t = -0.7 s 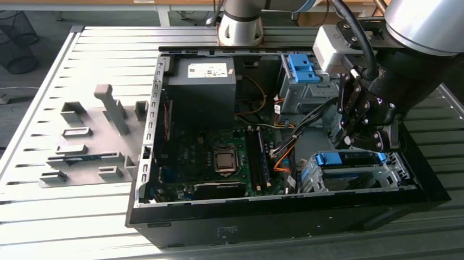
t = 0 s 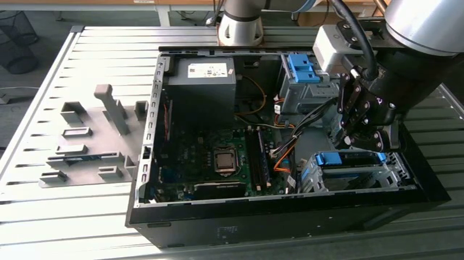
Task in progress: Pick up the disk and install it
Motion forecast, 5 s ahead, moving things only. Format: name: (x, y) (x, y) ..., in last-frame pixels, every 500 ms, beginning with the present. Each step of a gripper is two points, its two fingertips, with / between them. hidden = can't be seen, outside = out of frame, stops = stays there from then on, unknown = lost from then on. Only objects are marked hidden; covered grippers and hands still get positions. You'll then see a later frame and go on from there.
gripper: (343, 142)/(344, 143) (347, 142)/(347, 143) (355, 142)/(355, 142) (362, 142)/(362, 142) (365, 142)/(366, 142) (369, 140)/(369, 141) (368, 134)/(368, 135) (366, 129)/(366, 129) (366, 129)/(366, 129) (365, 125)/(367, 129) (365, 124)/(367, 129)

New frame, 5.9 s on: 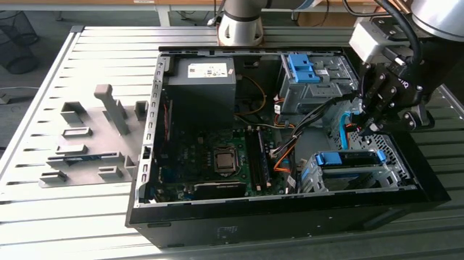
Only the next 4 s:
gripper: (363, 124)/(367, 131) (362, 126)/(366, 134) (363, 129)/(365, 132) (363, 129)/(365, 132) (363, 129)/(365, 132) (363, 130)/(365, 133) (363, 131)/(365, 134) (364, 134)/(366, 137) (365, 136)/(367, 140)

